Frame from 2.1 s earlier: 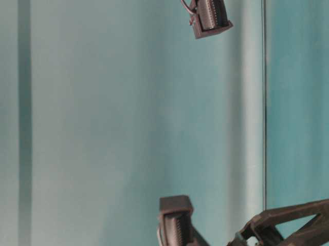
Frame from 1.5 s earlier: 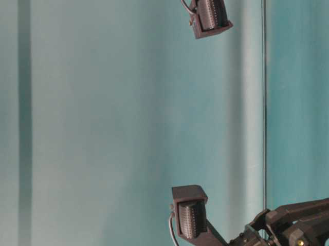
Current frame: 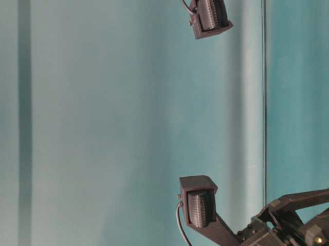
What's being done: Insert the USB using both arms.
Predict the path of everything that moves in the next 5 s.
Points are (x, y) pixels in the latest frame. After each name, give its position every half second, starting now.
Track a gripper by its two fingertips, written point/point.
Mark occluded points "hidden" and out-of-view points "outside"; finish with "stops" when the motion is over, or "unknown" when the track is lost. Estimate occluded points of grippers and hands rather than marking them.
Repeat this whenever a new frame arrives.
black male USB plug: hidden hidden hidden hidden hidden hidden hidden hidden hidden (204, 10) (209, 21)
black female USB socket: hidden hidden hidden hidden hidden (249, 212) (206, 206) (199, 186) (204, 161) (208, 128) (214, 100)
left gripper: outside outside outside outside outside (244, 208)/(256, 208) (196, 202)/(218, 205) (188, 181)/(214, 185) (192, 157)/(220, 160) (194, 123)/(224, 126) (200, 94)/(229, 97)
right gripper: outside outside outside outside outside outside outside outside outside (196, 11)/(212, 4) (201, 22)/(218, 14)

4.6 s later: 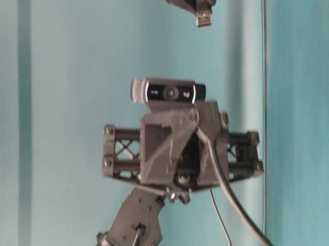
black male USB plug: (204, 11) (210, 22) (201, 40) (199, 40) (205, 37) (212, 39) (218, 41) (221, 44) (223, 46) (224, 49) (225, 54)
black female USB socket: (208, 122) (214, 96) (219, 83) (220, 83) (221, 82) (223, 79) (226, 75) (227, 75) (229, 76) (231, 79) (232, 83)
left gripper: (194, 117)/(224, 120) (200, 91)/(230, 94) (205, 77)/(235, 80) (206, 77)/(235, 80) (208, 76)/(236, 79) (210, 71)/(238, 75) (212, 68)/(241, 72) (214, 68)/(242, 72) (216, 68)/(244, 72) (218, 70)/(246, 74) (218, 72)/(246, 76)
right gripper: (196, 12)/(212, 5) (201, 24)/(219, 15) (192, 40)/(209, 33) (190, 40)/(208, 35) (197, 38)/(216, 32) (204, 40)/(223, 33) (209, 43)/(228, 36) (213, 46)/(232, 39) (214, 49)/(234, 42) (216, 54)/(235, 47) (215, 61)/(237, 57)

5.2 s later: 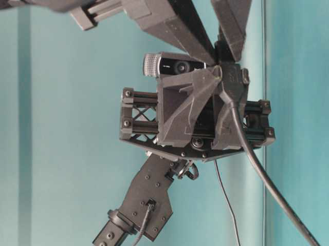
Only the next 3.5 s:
black male USB plug: (225, 55) (214, 49) (214, 47) (273, 55) (325, 55) hidden hidden hidden
black female USB socket: (232, 85) (220, 76) (220, 74) (281, 82) (328, 80) hidden hidden hidden
left gripper: (217, 72)/(246, 76) (206, 64)/(233, 67) (206, 63)/(233, 65) (276, 72)/(287, 75) outside outside outside outside
right gripper: (215, 63)/(238, 59) (204, 56)/(226, 53) (193, 51)/(245, 41) outside outside outside outside outside

